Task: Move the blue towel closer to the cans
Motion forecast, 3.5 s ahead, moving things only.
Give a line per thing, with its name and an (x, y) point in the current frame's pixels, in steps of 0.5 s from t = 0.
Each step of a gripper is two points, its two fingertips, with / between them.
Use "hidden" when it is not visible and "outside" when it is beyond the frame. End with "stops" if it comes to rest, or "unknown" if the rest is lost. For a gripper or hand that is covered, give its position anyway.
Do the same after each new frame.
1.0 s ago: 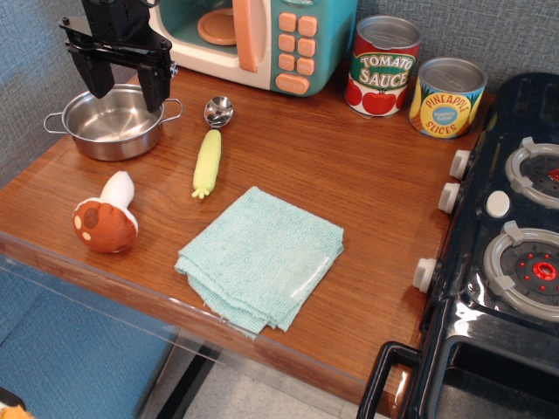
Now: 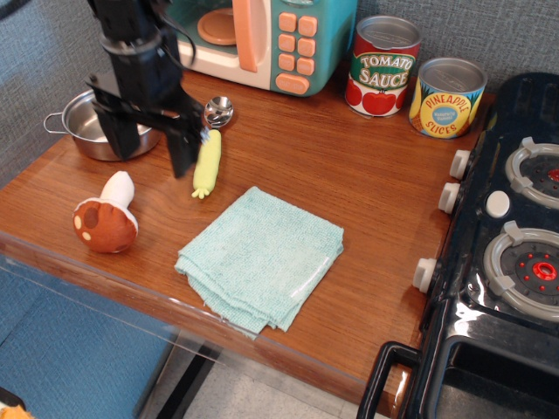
light blue folded towel: (261, 258) (261, 258) (262, 258) (293, 218) (325, 177) (341, 155) stops
black robot gripper: (125, 157)/(182, 175) (169, 232)/(224, 263) (185, 251)/(236, 285) (221, 215)/(274, 240) (257, 179)/(312, 195) (279, 153)/(336, 163) (292, 108)/(355, 115) (281, 98)/(344, 105)

